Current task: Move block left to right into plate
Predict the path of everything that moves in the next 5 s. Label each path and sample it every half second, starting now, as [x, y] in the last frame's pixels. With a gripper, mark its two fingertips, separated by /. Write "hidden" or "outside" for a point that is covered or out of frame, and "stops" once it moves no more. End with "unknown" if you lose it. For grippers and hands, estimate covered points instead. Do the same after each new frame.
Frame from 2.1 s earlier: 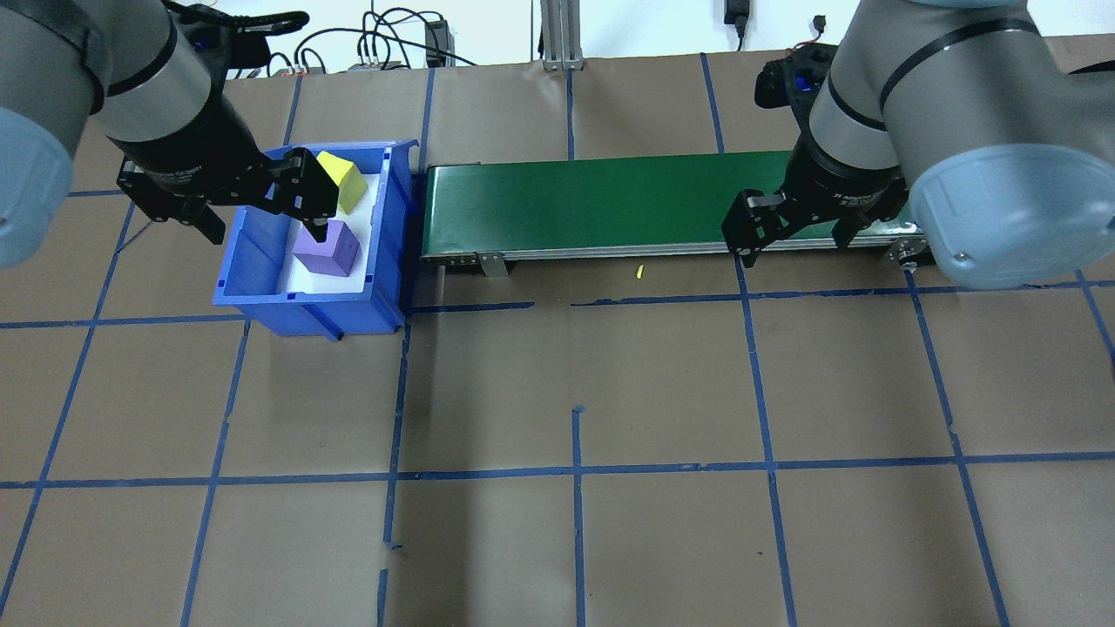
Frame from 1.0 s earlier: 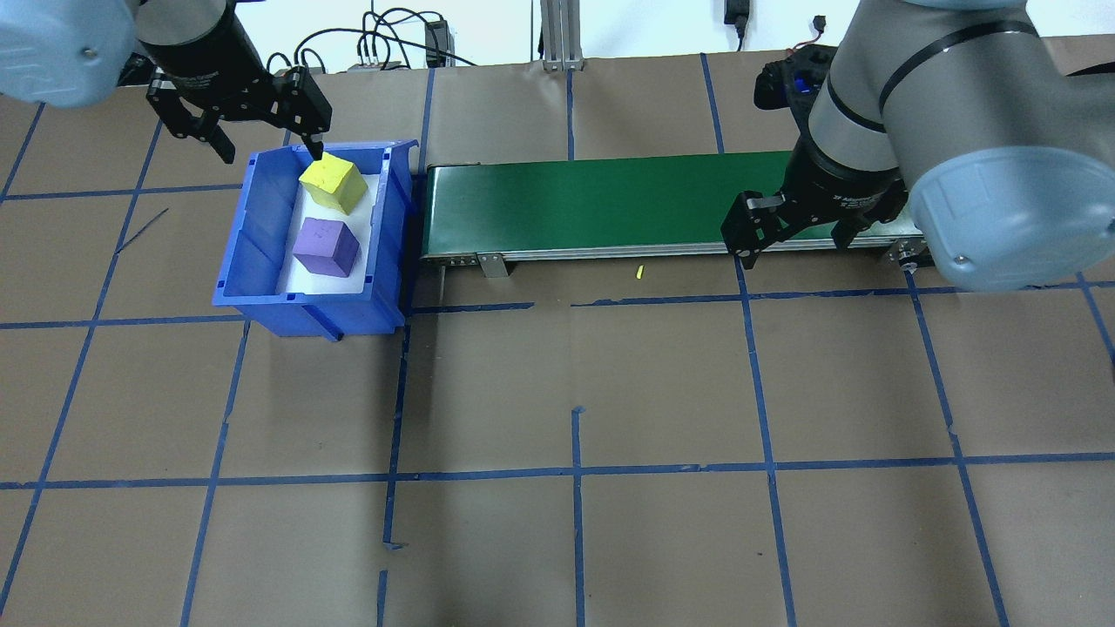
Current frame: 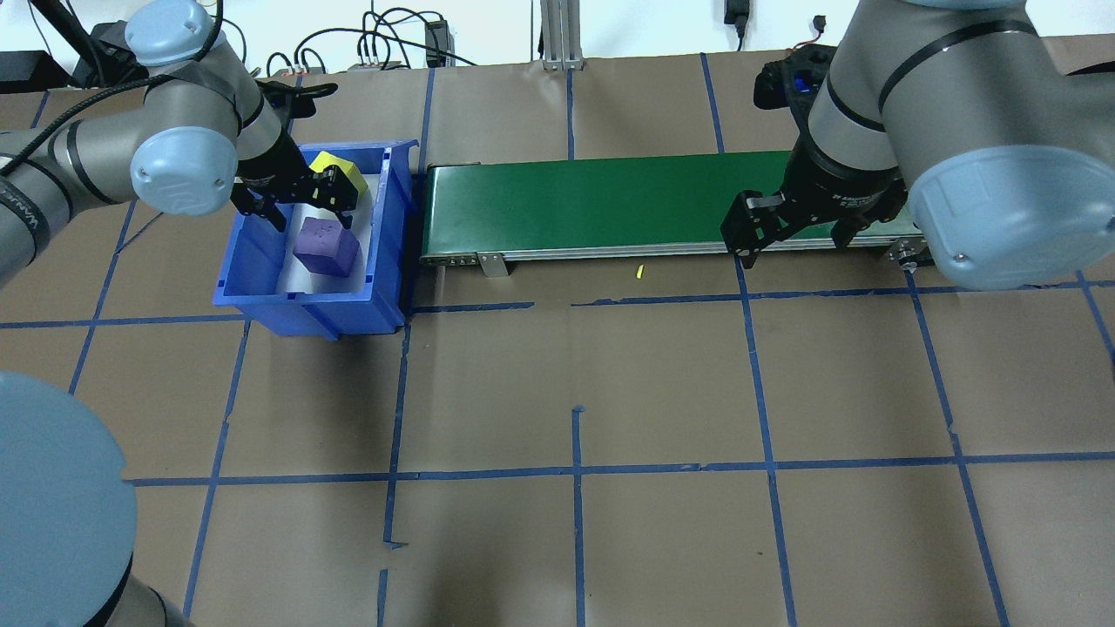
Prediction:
purple block: [326, 247] [323, 241] [318, 230] [318, 171] [413, 147] [465, 187] [483, 196] [506, 195] [529, 194] [552, 193] [575, 192]
robot's left gripper: [288, 226]/[345, 224] [321, 242]/[346, 241] [309, 225]/[334, 224] [297, 152]/[325, 150] [404, 137]/[435, 134] [437, 187]/[496, 179] [427, 168]/[491, 158] [338, 131]/[405, 130] [297, 152]/[357, 161] [303, 162]/[357, 176] [328, 179]/[351, 186]
robot's right gripper: [748, 259]/[834, 243] [748, 259]/[834, 243] [747, 259]/[833, 243] [747, 258]/[833, 242] [748, 252]/[834, 235] [748, 250]/[834, 233] [746, 230]/[830, 214] [709, 153]/[786, 145] [659, 124]/[725, 128] [645, 135]/[706, 145] [644, 143]/[704, 161]

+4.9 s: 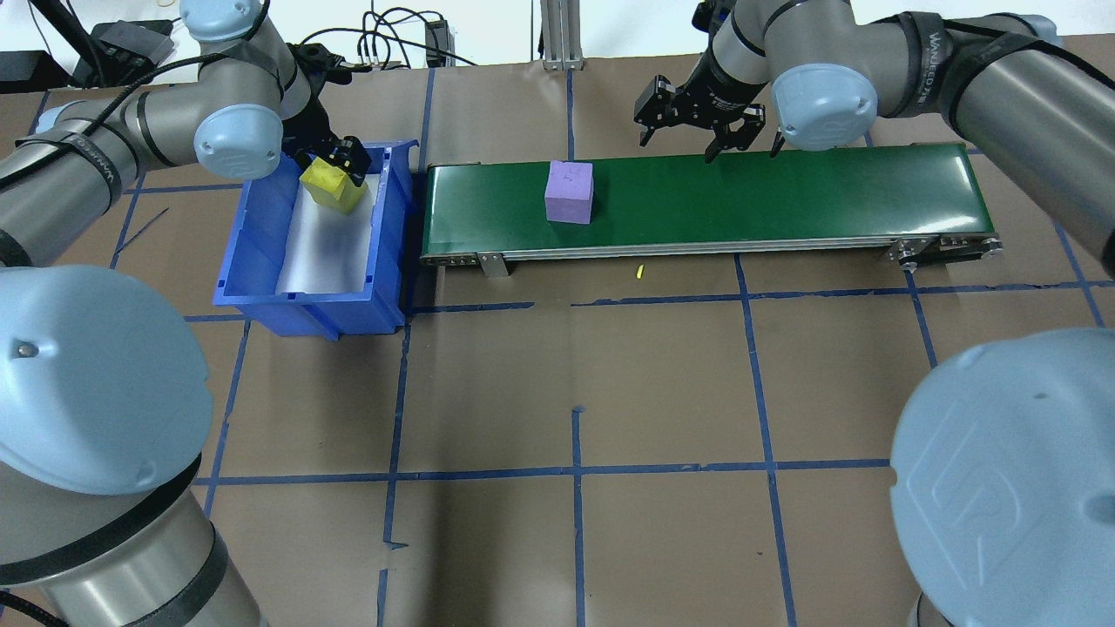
purple block: [570, 192] [591, 192] [615, 190] [638, 189] [661, 188] [672, 186] [830, 149] [1002, 155] hidden hidden hidden
yellow block: [333, 183] [330, 178] [315, 154] [357, 158] [426, 167] [466, 179] [479, 187] [499, 187] [519, 186] [543, 186] [564, 185]
robot's left gripper: [321, 172]/[353, 182] [327, 178]/[347, 184] [299, 150]/[324, 153] [361, 151]/[388, 150] [419, 167]/[445, 164] [446, 177]/[495, 172] [440, 179]/[500, 174] [397, 164]/[467, 161] [263, 178]/[352, 177] [222, 195]/[318, 193] [199, 200]/[294, 202]
robot's right gripper: [644, 141]/[705, 158] [642, 152]/[700, 178] [640, 154]/[697, 180] [639, 152]/[696, 179] [643, 163]/[684, 181] [664, 171]/[677, 174] [804, 133]/[818, 128] [1062, 169]/[1075, 160] outside outside outside

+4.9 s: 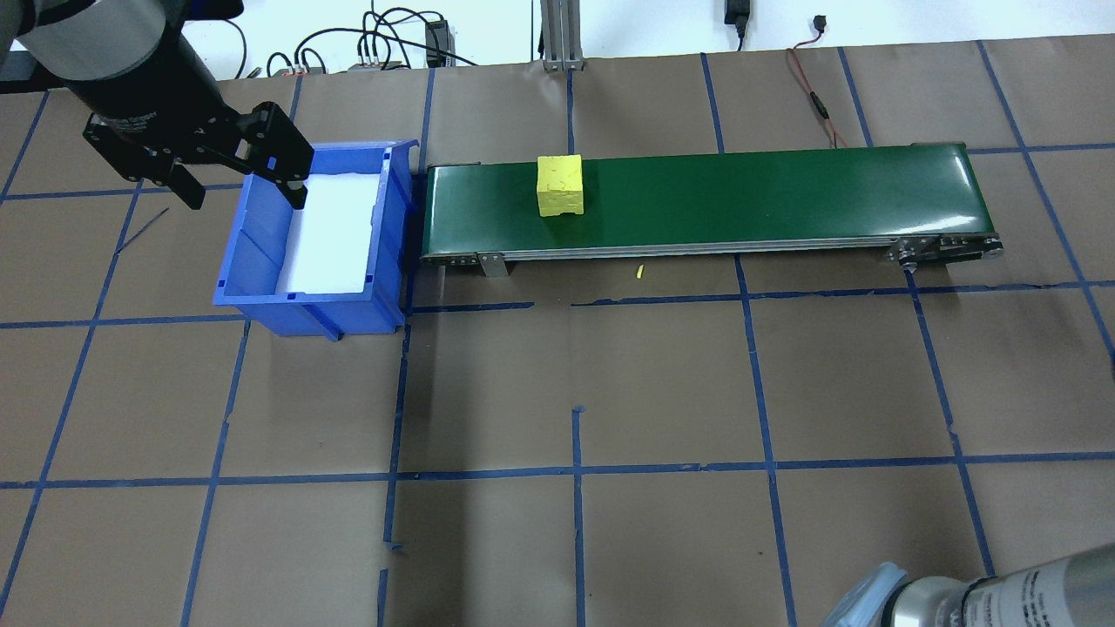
yellow block: [559, 185] [583, 185] [604, 184] [626, 183] [648, 181] [671, 181] [694, 181] [733, 178] [856, 176] [1112, 233] hidden
robot's right gripper: outside [926, 212]/[994, 208] [780, 172]/[847, 183] [705, 145]/[767, 162] [682, 148]/[739, 170] [674, 152]/[729, 174] [672, 167]/[722, 187] [698, 184]/[728, 192] [829, 169]/[861, 160] outside outside

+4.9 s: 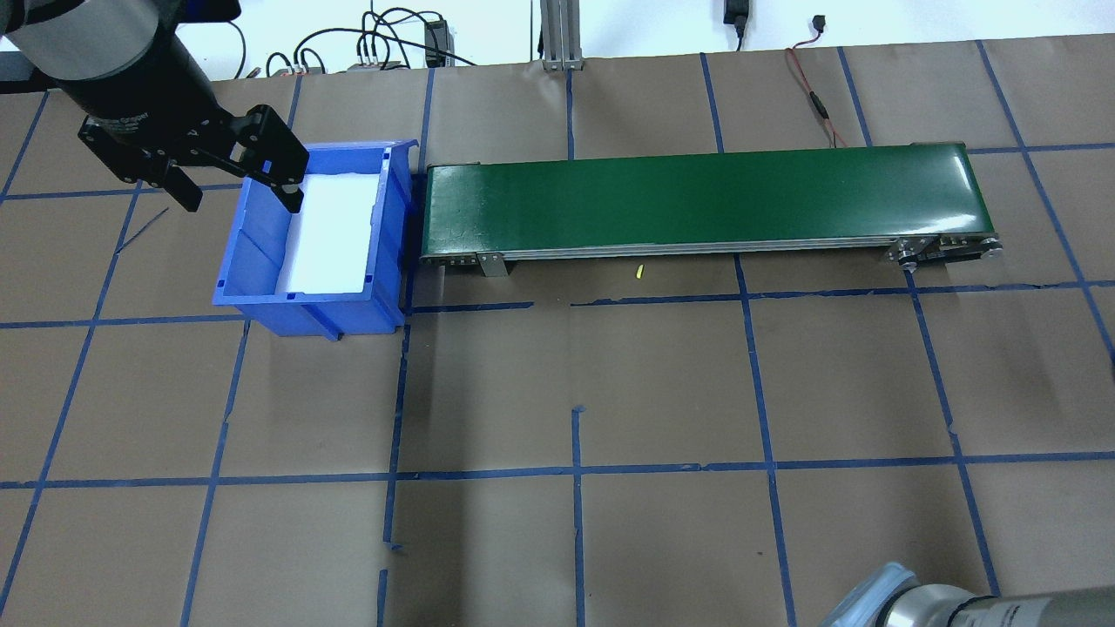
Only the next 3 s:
robot's right gripper: outside outside outside outside [1072, 278]/outside [809, 191]/[892, 191] [700, 170]/[792, 175]

